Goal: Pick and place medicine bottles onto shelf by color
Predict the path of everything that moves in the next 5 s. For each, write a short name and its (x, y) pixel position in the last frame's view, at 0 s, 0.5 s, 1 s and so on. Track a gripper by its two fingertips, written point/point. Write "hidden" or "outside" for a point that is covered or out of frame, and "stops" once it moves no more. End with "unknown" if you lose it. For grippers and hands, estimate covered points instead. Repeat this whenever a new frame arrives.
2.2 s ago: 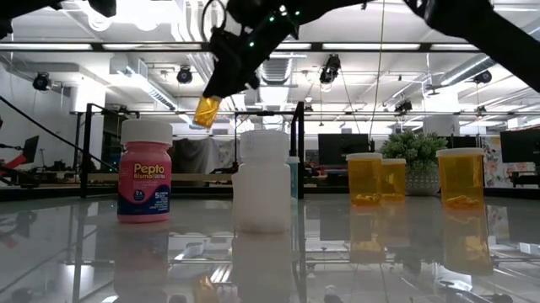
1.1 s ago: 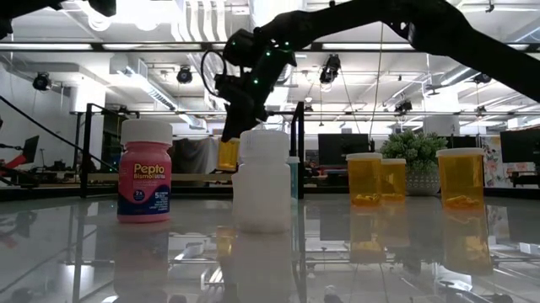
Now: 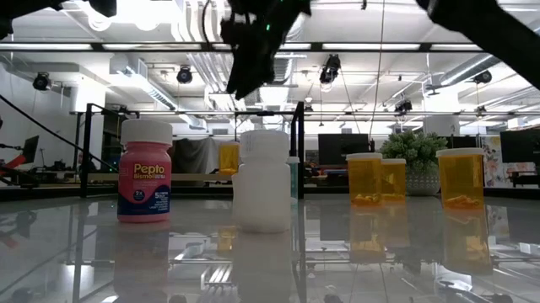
pink Pepto Bismol bottle: (145, 172) (145, 172) (145, 172) (145, 172) (145, 172) (145, 172) (145, 170) (145, 167) (152, 147) (191, 81) (212, 93)
robot's left gripper: outside outside outside outside outside (136, 72)/(128, 44) (148, 124)/(128, 113) (152, 131)/(136, 125) (163, 106)/(154, 96) (200, 57)/(193, 48) (213, 79)/(209, 77)
robot's right gripper: (230, 85)/(236, 90) (263, 51)/(264, 63) (321, 30)/(311, 45) (370, 28)/(352, 41) (389, 21)/(369, 31) (391, 25)/(369, 34) (392, 30)/(371, 39) (392, 32)/(371, 40) stops

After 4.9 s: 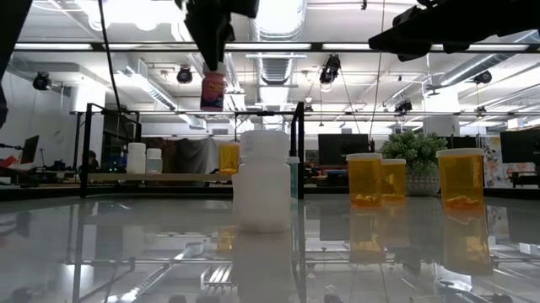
pink Pepto Bismol bottle: (213, 87) (208, 119) (198, 150) (195, 157) stops
robot's left gripper: (214, 74)/(209, 71) (208, 106)/(208, 105) (194, 138)/(201, 138) (194, 142)/(195, 143) (194, 142)/(193, 143) (197, 140)/(195, 141) (221, 80)/(220, 72) (243, 6)/outside (249, 89)/(241, 68) (267, 120)/(259, 96) (260, 134)/(252, 118)
robot's right gripper: (392, 33)/(371, 42) (394, 38)/(373, 47) (395, 38)/(374, 48) (396, 40)/(374, 50) (397, 42)/(375, 53) (397, 42)/(375, 53) (397, 43)/(375, 53) (394, 36)/(373, 48) (394, 36)/(373, 48) (396, 42)/(375, 52) (397, 45)/(376, 55)

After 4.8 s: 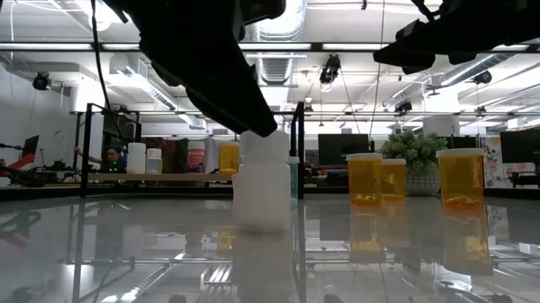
white plastic bottle: (262, 182) (262, 182) (240, 137) (219, 93) (184, 139) (184, 146) (178, 155) stops
robot's left gripper: (260, 133)/(250, 115) (255, 139)/(247, 128) (250, 136)/(245, 129) (215, 76)/(219, 74) (179, 125)/(188, 125) (177, 132)/(188, 131) (171, 144)/(181, 143) (172, 146)/(183, 145) (169, 143)/(187, 142) (182, 105)/(196, 100) (218, 34)/(225, 22)
robot's right gripper: (397, 45)/(376, 55) (397, 45)/(376, 55) (397, 45)/(376, 55) (395, 41)/(375, 52) (394, 38)/(374, 50) (394, 37)/(374, 50) (395, 38)/(374, 51) (395, 38)/(374, 52) (395, 38)/(374, 52) (387, 14)/(368, 32) outside/(352, 2)

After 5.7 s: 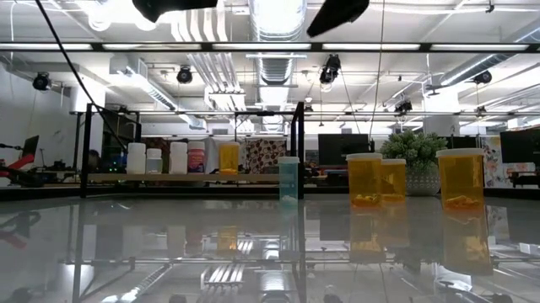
teal pill bottle: (289, 180) (289, 180) (289, 180) (282, 171) (273, 160) (264, 149) (245, 109) (265, 142) (296, 192) (305, 196) (303, 196)
robot's left gripper: (213, 2)/outside outside outside outside outside outside outside outside outside outside outside
robot's right gripper: (322, 23)/(310, 37) (304, 107)/(293, 108) (290, 148)/(282, 147) (287, 166)/(281, 164) (283, 164)/(280, 163) (270, 143)/(268, 143) (237, 68)/(237, 68) (246, 116)/(245, 115) (255, 104)/(255, 104) (292, 103)/(294, 106) (292, 161)/(308, 157)

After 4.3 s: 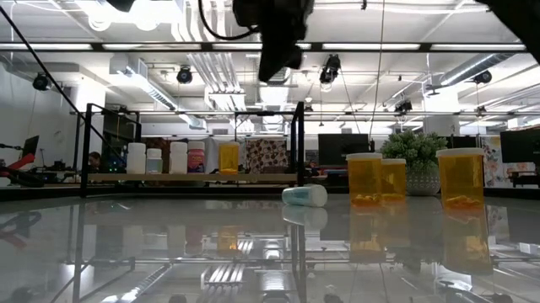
teal pill bottle: (305, 196) (305, 196) (300, 196) (296, 197) (288, 197) (274, 198) (260, 199) (251, 199) (252, 199) (252, 180) (251, 133)
robot's left gripper: outside outside outside outside outside outside (205, 64)/(201, 55) (221, 131)/(220, 134) (247, 179)/(249, 182) (239, 199)/(240, 200) (243, 66)/(244, 64)
robot's right gripper: (264, 81)/(264, 81) (294, 141)/(309, 139) (290, 181)/(307, 176) (293, 199)/(306, 194) (284, 196)/(288, 195) (274, 165)/(275, 165) (265, 115)/(265, 117) (293, 134)/(293, 134) (301, 136)/(301, 136) (305, 133)/(305, 133) (276, 4)/(276, 4)

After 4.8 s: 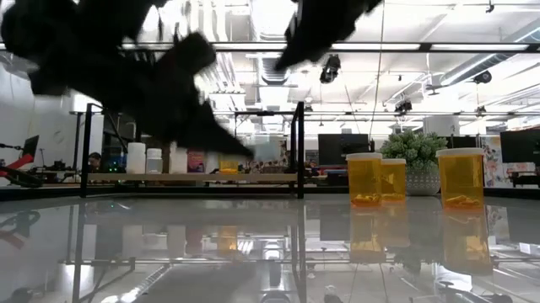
teal pill bottle: (252, 151) (250, 106) (248, 61) (246, 15) (245, 16) (246, 21) (256, 44) (267, 87) (265, 132) (261, 152) (260, 157)
robot's left gripper: (243, 145)/(244, 145) (235, 13)/(235, 9) (241, 12)/(241, 8) (239, 20)/(240, 16) (238, 25)/(239, 22) (238, 26)/(239, 21) (224, 32)/(223, 27) (200, 21)/(197, 17) (194, 14)/(192, 10) (188, 0)/outside outside
robot's right gripper: (276, 68)/(276, 68) outside outside/(259, 19) outside/(250, 13) (253, 4)/(251, 11) (253, 3)/(251, 10) (277, 23)/(273, 29) (261, 81)/(262, 83) (262, 125)/(263, 125) (256, 138)/(256, 138) (258, 139)/(258, 140)

